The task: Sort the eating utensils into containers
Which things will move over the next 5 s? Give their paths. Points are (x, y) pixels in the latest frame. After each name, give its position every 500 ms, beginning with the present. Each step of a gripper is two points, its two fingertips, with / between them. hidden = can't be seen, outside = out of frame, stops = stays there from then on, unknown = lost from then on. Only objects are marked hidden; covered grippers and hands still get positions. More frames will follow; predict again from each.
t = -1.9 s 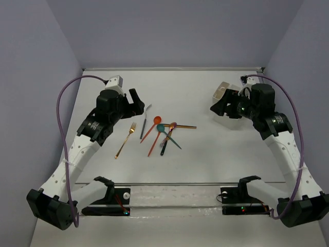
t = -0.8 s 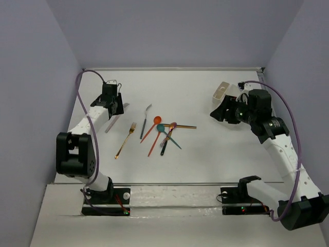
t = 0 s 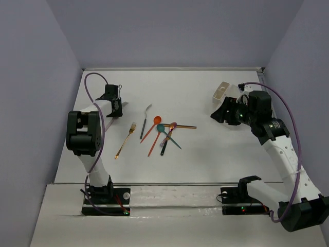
pink-handled fork: (117, 118) (117, 115) (146, 107) (166, 110) (172, 114) (175, 113) (190, 97) (217, 75) (230, 67) (227, 72) (225, 80)
robot's left gripper: (113, 116)/(118, 115) (116, 115)/(116, 115) (147, 94)/(148, 94) (168, 110)/(169, 110) (174, 113)/(175, 113) (175, 114)/(176, 114) (169, 110)/(182, 115) (154, 122)/(167, 127) (142, 135)/(156, 137) (137, 136)/(151, 135) (137, 127)/(147, 126)
robot's right gripper: (210, 115)/(220, 116) (208, 115)/(217, 116) (189, 99)/(197, 101) (171, 98)/(179, 97) (170, 100)/(175, 100) (173, 101)/(174, 101) (183, 86)/(183, 86) (227, 60)/(227, 60) (235, 52)/(235, 52) (230, 63)/(230, 63) (226, 60)/(236, 62)

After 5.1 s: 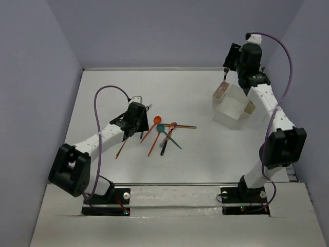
teal-handled fork: (145, 121) (145, 121) (145, 120) (154, 98) (168, 111) (173, 111) (190, 98) (228, 74) (236, 66) (227, 72) (224, 79)
robot's left gripper: (138, 126)/(147, 125) (141, 123)/(148, 123) (144, 122)/(145, 122) (154, 102)/(154, 102) (168, 115)/(168, 115) (172, 115)/(172, 115) (162, 112)/(172, 114) (122, 118)/(138, 115) (115, 129)/(130, 125) (115, 134)/(129, 130) (118, 138)/(127, 136)
robot's right gripper: (228, 57)/(238, 60) (208, 87)/(217, 88) (199, 95)/(209, 96) (178, 100)/(188, 101) (167, 104)/(175, 105) (169, 105)/(170, 106) (180, 86)/(181, 86) (239, 56)/(240, 56) (238, 59)/(239, 60) (227, 64)/(228, 64) (222, 67)/(230, 68)

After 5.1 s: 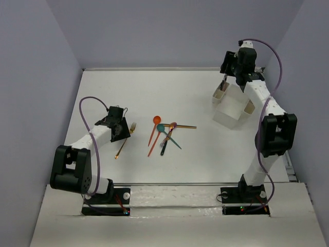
gold fork: (125, 140) (128, 138) (131, 136) (162, 117) (175, 119) (181, 111) (226, 71) (230, 69) (230, 77) (229, 82) (229, 82)
robot's left gripper: (118, 138)/(127, 136) (125, 139)/(128, 138) (131, 133)/(131, 133) (163, 115)/(163, 115) (177, 117)/(177, 117) (170, 115)/(181, 117) (152, 124)/(168, 126) (144, 129)/(161, 131) (141, 133)/(157, 133) (142, 136)/(155, 136) (142, 123)/(157, 123)
robot's right gripper: (222, 66)/(232, 68) (219, 63)/(229, 65) (191, 90)/(201, 93) (174, 104)/(184, 107) (170, 108)/(176, 109) (179, 97)/(179, 97) (235, 57)/(235, 57) (238, 57)/(238, 57) (233, 62)/(240, 63) (225, 63)/(237, 65) (214, 77)/(222, 79)

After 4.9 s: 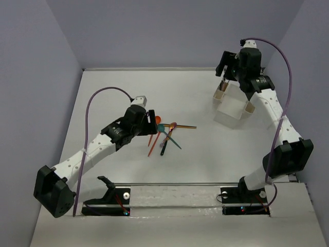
robot's left gripper: (143, 127)/(157, 127) (135, 116)/(153, 116) (134, 120)/(151, 122) (134, 125)/(151, 129) (135, 125)/(152, 130) (136, 126)/(152, 131) (137, 126)/(153, 131) (138, 126)/(154, 132) (140, 123)/(156, 129) (144, 114)/(161, 118) (144, 114)/(162, 117)
robot's right gripper: (217, 69)/(231, 71) (184, 113)/(184, 113) (168, 130)/(173, 131) (167, 130)/(171, 130) (168, 132)/(172, 132) (169, 129)/(171, 130) (170, 130)/(171, 130) (172, 126)/(172, 126) (211, 82)/(211, 82) (230, 65)/(230, 65) (224, 76)/(224, 76)

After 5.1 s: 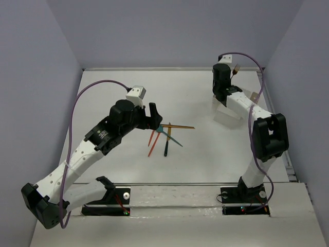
teal plastic spoon: (168, 135) (168, 135) (168, 135) (168, 135) (168, 135) (168, 135) (168, 129) (176, 114) (232, 80) (255, 83) hidden
robot's left gripper: (144, 114)/(162, 117) (144, 113)/(161, 116) (139, 107)/(156, 109) (127, 109)/(143, 107) (129, 112)/(144, 110) (128, 111)/(144, 109) (128, 107)/(144, 106) (129, 100)/(145, 100) (135, 107)/(149, 108) (137, 109)/(151, 110) (137, 109)/(152, 110)
robot's right gripper: (223, 79)/(223, 79) (220, 80)/(227, 81) (192, 97)/(194, 97) (168, 128)/(172, 127) (162, 134)/(166, 132) (163, 134)/(165, 133) (164, 133)/(165, 133) (171, 110)/(171, 110) (268, 66)/(268, 66) (271, 70)/(271, 70) (264, 84)/(264, 84)

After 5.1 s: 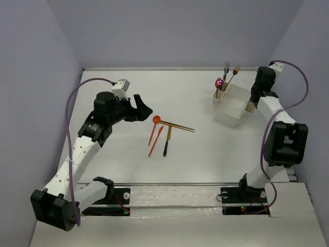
orange plastic spoon: (154, 130) (154, 130) (154, 130) (154, 130) (153, 130) (151, 128) (176, 102) (239, 74) (260, 82) hidden hidden
robot's left gripper: (137, 109)/(152, 110) (138, 109)/(152, 111) (136, 104)/(151, 105) (126, 96)/(143, 95) (128, 98)/(144, 97) (130, 101)/(146, 101) (130, 101)/(146, 101) (134, 104)/(149, 105) (135, 106)/(149, 106) (135, 107)/(150, 106) (136, 109)/(151, 108)
robot's right gripper: (262, 86)/(263, 86) (259, 77)/(268, 82) (190, 101)/(193, 100) (150, 124)/(157, 122) (152, 129)/(158, 128) (151, 127)/(153, 126) (149, 114)/(149, 114) (254, 64)/(254, 64) (270, 75)/(270, 75) (267, 80)/(267, 80) (258, 89)/(261, 91)

